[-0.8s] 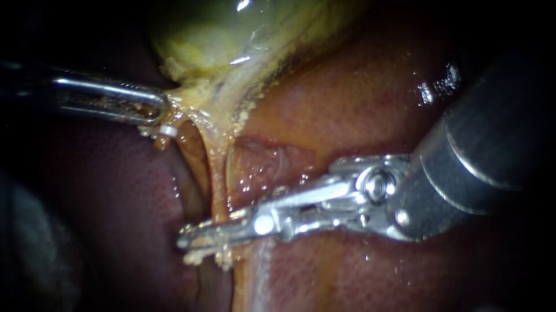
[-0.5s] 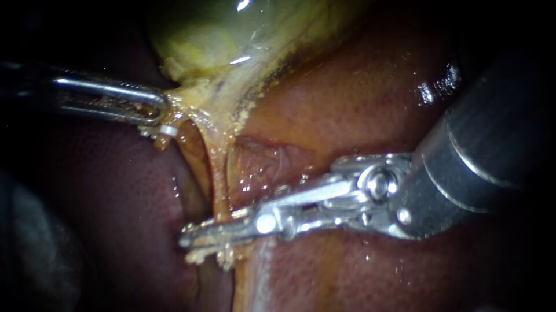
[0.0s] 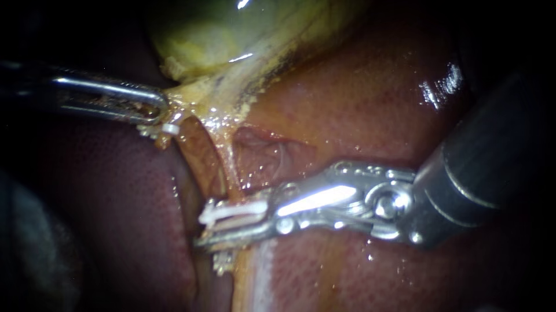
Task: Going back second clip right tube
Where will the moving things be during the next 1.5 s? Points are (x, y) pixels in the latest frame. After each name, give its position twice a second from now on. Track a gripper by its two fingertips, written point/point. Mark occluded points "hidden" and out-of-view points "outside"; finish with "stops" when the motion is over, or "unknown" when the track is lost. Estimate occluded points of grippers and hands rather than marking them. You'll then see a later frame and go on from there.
right gripper: (208, 205)/(196, 244) (234, 185)/(225, 234) (272, 167)/(266, 224) (328, 152)/(326, 211)

